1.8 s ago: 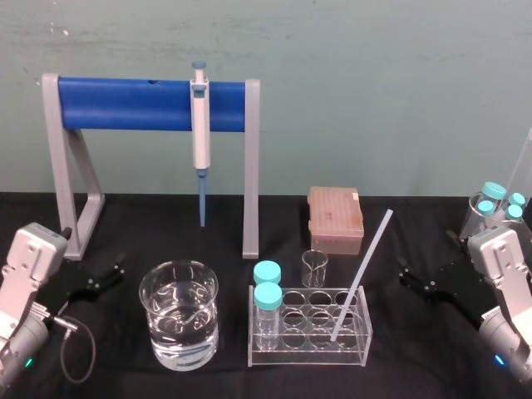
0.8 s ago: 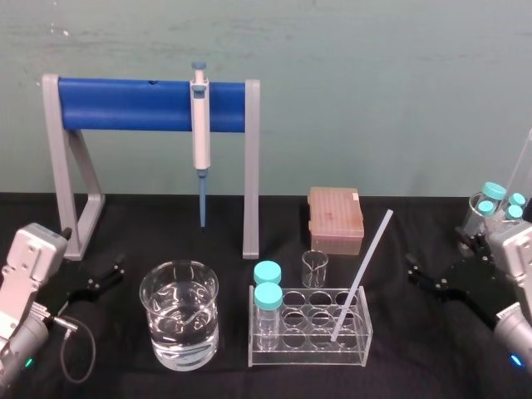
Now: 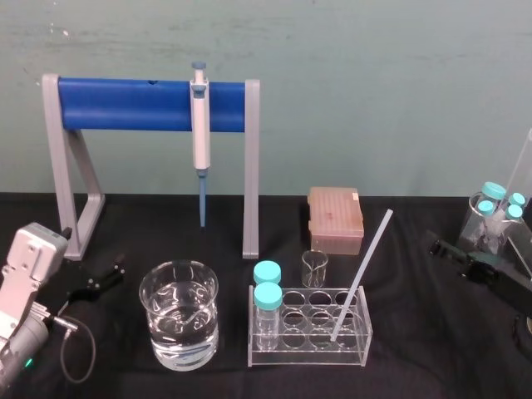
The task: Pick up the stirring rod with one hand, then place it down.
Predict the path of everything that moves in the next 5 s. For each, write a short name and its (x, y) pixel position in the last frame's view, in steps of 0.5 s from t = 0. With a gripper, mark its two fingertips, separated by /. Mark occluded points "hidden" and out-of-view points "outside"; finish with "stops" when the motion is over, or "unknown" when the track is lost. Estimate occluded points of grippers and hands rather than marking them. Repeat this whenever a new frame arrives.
white stirring rod: (362, 275) (362, 275) (362, 275) (362, 275) (362, 275) (361, 275) (360, 274) (358, 259) (359, 241) (368, 218) (378, 195)
robot's right gripper: (425, 233)/(456, 239) (388, 243)/(412, 257) (363, 243)/(385, 257) (351, 239)/(374, 252) (352, 230)/(373, 242) (357, 233)/(367, 239) (362, 237)/(365, 238) (355, 227)/(358, 227) (347, 208)/(349, 206) (368, 158)/(371, 156) (371, 153)/(374, 151)

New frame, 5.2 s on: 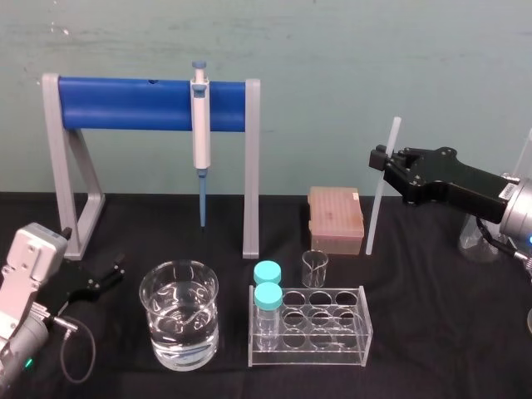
white stirring rod: (382, 185) (381, 186) (381, 186) (381, 186) (381, 186) (379, 188) (371, 198) (360, 224) (354, 241) (350, 248) (347, 260)
robot's right gripper: (371, 154)/(374, 152) (371, 155)/(374, 152) (371, 155)/(374, 153) (371, 155)/(374, 153) (371, 155)/(374, 153) (371, 155)/(374, 153) (359, 167)/(362, 165) (347, 195)/(350, 193) (342, 211)/(345, 208) (339, 217)/(341, 215) (335, 231)/(338, 229)

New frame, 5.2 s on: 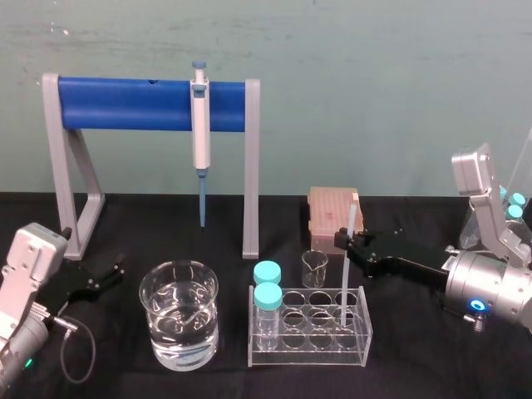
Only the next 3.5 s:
white stirring rod: (347, 265) (343, 268) (337, 272) stops
robot's right gripper: (335, 237)/(337, 235) (331, 240)/(338, 235) (323, 245)/(343, 230) (320, 250)/(350, 227) (342, 228)/(373, 205) (383, 225)/(423, 208) (392, 233)/(436, 218) (390, 234)/(435, 220)

